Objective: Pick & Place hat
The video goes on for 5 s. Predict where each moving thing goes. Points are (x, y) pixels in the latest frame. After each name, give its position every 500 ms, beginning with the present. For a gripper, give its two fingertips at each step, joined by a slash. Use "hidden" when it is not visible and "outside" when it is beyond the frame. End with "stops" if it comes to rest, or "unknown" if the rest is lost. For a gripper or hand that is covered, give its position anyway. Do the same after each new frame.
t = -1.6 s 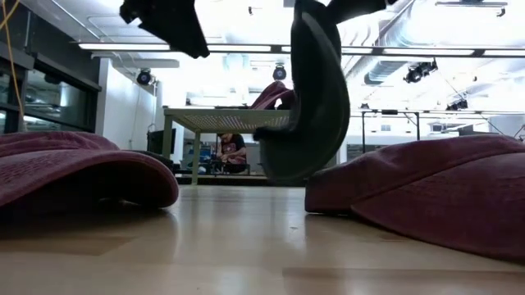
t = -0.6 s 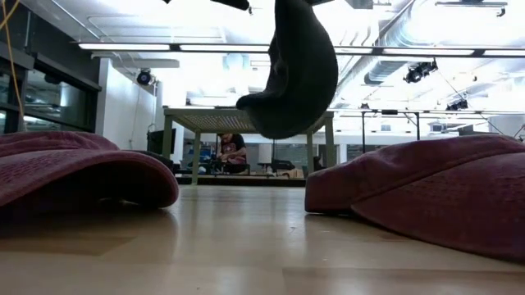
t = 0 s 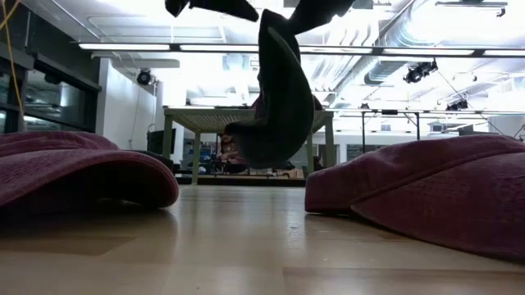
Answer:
black baseball cap: (275, 94) (271, 92) (266, 91) (272, 88) (272, 66) (252, 25) hidden hidden hidden hidden hidden
robot's left gripper: (257, 22)/(276, 0) (261, 54)/(289, 32) (266, 60)/(283, 47) (272, 57)/(273, 57) (254, 44)/(254, 43) outside outside outside outside outside outside
robot's right gripper: (282, 36)/(282, 36) (279, 32)/(279, 32) (276, 27)/(276, 27) (278, 15)/(278, 15) outside (362, 27)/(360, 28) outside/(323, 5) outside outside outside outside

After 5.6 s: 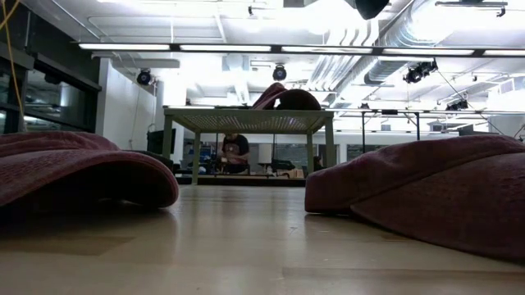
robot's left gripper: outside outside outside outside outside outside outside outside outside/(251, 7) outside outside

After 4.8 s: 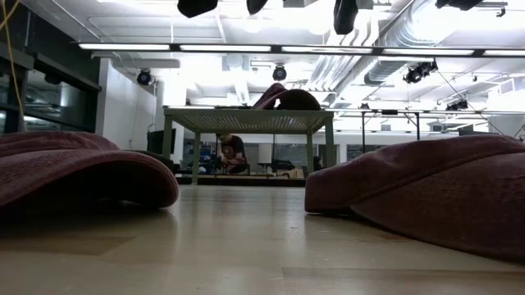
black baseball cap: hidden hidden hidden (283, 5) (285, 9) (287, 15) (284, 18) (273, 17) (248, 36) (220, 43) (196, 56)
robot's left gripper: outside outside outside outside outside outside outside outside outside (210, 2)/(209, 3) (190, 16)/(190, 17)
robot's right gripper: outside outside outside outside outside outside outside outside/(354, 27) outside/(365, 24) (366, 4)/(364, 29) (363, 6)/(363, 30)

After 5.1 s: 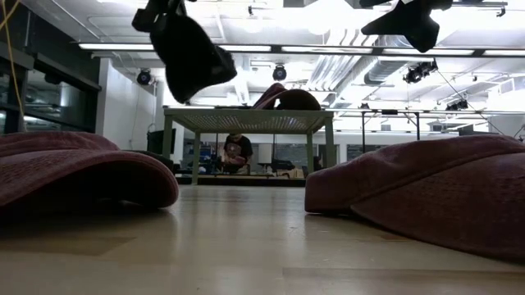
black baseball cap: (192, 59) (198, 75) (206, 84) (215, 87) (213, 94) (203, 102) (193, 111) (180, 127) (167, 145) (154, 164) (151, 167)
robot's left gripper: (186, 20)/(186, 21) (194, 41)/(194, 42) (207, 52)/(206, 53) (219, 55)/(219, 56) (226, 70)/(225, 72) (226, 74)/(220, 83) (232, 62)/(221, 81) (228, 60)/(219, 79) (186, 49)/(187, 63) (155, 99)/(160, 106) (139, 132)/(152, 133)

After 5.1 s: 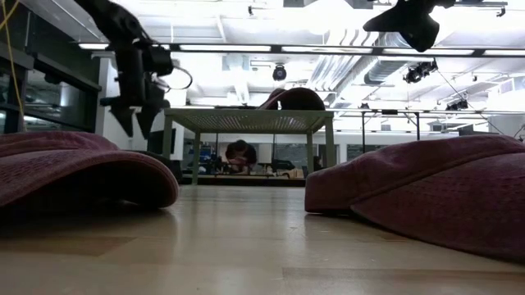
black baseball cap: (151, 167) (151, 167) (151, 167) (151, 167) (151, 167) (152, 167) (142, 163) (137, 129) (134, 88) (158, 46) (189, 3)
robot's left gripper: (133, 136)/(148, 138) (130, 150)/(147, 154) (126, 153)/(143, 160) (122, 155)/(138, 163) (118, 161)/(134, 170) (123, 168)/(125, 169) (126, 152)/(127, 152) (135, 115)/(136, 115) (135, 63)/(136, 63) (165, 16)/(166, 16) outside
robot's right gripper: outside/(364, 26) (368, 1)/(365, 28) (368, 1)/(365, 28) (374, 7)/(370, 33) (377, 5)/(370, 31) (376, 6)/(370, 32) (376, 8)/(370, 33) (376, 8)/(370, 33) (374, 10)/(369, 34) (372, 22)/(364, 41) (328, 7)/(327, 22)

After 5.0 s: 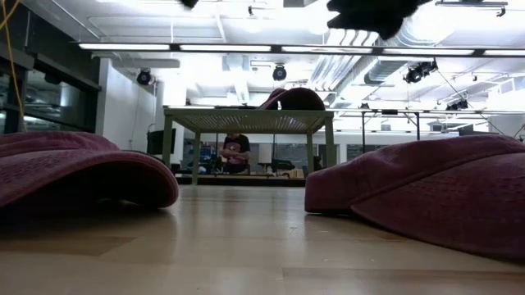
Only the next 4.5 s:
robot's right gripper: (328, 7)/(327, 22) outside outside outside outside outside outside outside outside outside

